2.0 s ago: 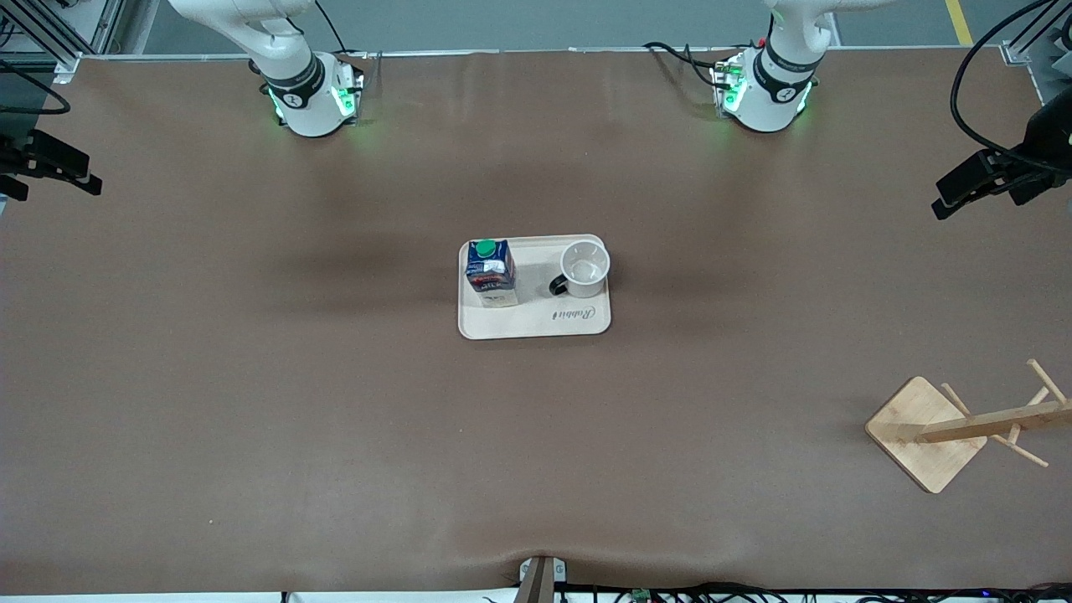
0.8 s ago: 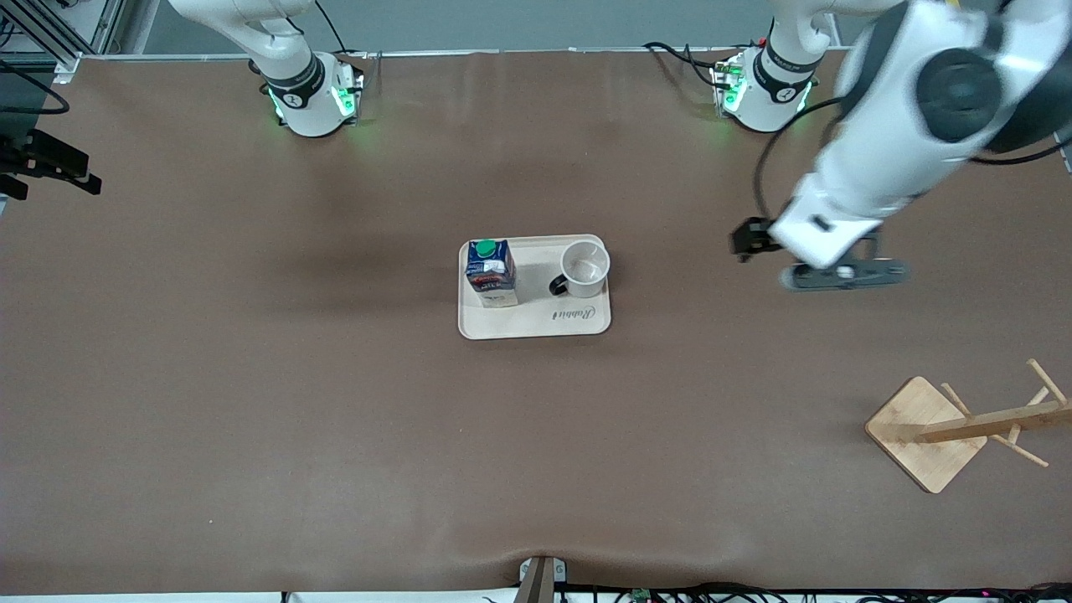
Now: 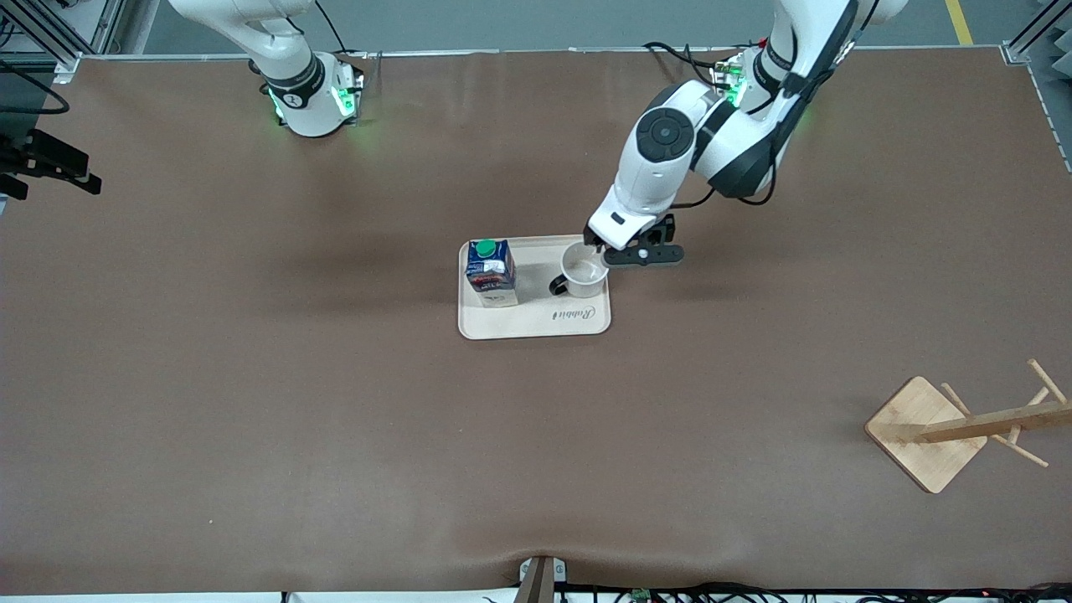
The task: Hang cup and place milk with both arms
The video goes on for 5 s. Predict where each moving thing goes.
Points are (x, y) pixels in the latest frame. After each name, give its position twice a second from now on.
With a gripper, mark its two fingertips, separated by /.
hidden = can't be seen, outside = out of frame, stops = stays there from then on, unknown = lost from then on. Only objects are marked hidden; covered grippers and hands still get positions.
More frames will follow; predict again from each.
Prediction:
white smiley mug: (581, 270) (581, 270) (581, 270) (581, 270) (578, 280) (679, 298) (807, 315) (921, 325) (979, 325) (993, 330) (1022, 325)
blue and white milk carton: (491, 271) (491, 271) (491, 271) (491, 271) (491, 271) (491, 271) (491, 271) (491, 271) (491, 271) (483, 270) (427, 271)
robot's left gripper: (598, 248)/(645, 246) (584, 267)/(627, 272) (578, 272)/(616, 290) (586, 293)/(602, 306) (598, 298)/(600, 300) (692, 304)/(694, 304) (834, 320)/(837, 320) (958, 322)/(961, 321) (1003, 319)/(1006, 319) (1018, 327)/(1021, 327) (1050, 324)/(1053, 324)
robot's right gripper: (29, 193)/(97, 188) (17, 192)/(83, 188) (48, 223)/(111, 219) (122, 239)/(176, 227) (250, 237)/(306, 235) (373, 245)/(428, 244) (433, 254)/(485, 254) (455, 258)/(505, 258) (469, 262)/(518, 260) (462, 260)/(496, 260) (396, 258)/(432, 263)

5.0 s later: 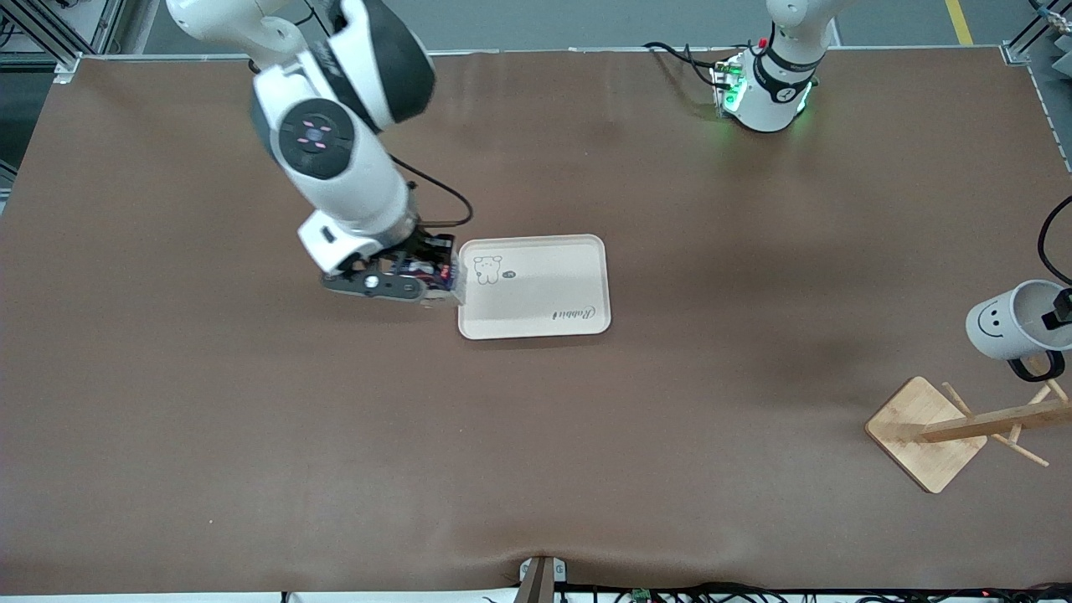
white smiley mug: (1022, 325) (1025, 327) (1020, 344) (1014, 362) (1009, 378) (1005, 385) (1006, 384) (1004, 388) (1003, 388) (1007, 381) (1009, 379)
blue and white milk carton: (432, 271) (346, 256) (299, 268) (252, 280) (214, 290) (225, 293) stops
robot's left gripper: (1050, 324)/(1053, 324) (1053, 328)/(1056, 328) (1042, 330)/(1070, 329) (1013, 332)/(1068, 330) (951, 313)/(1006, 307) (915, 279)/(977, 268) (935, 275)/(1002, 268) (940, 256)/(1010, 250) (948, 227)/(1025, 220) (952, 198)/(1031, 190) (935, 196)/(1012, 190)
robot's right gripper: (401, 259)/(437, 263) (310, 240)/(347, 249) (203, 250)/(238, 260) (159, 280)/(191, 287) (168, 280)/(198, 287) (183, 282)/(212, 289) (185, 283)/(215, 290) (177, 281)/(220, 291) (166, 282)/(211, 292) (91, 280)/(146, 292) (38, 254)/(103, 267)

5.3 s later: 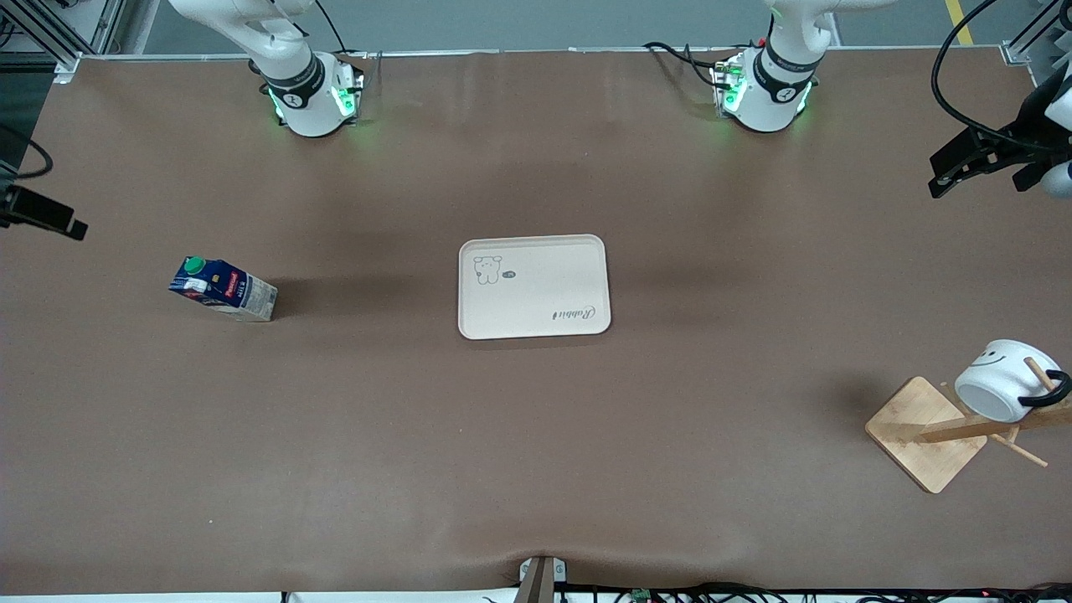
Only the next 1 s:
robot's right gripper: (14, 222)/(83, 234) (28, 187)/(95, 189) (16, 185)/(85, 189)

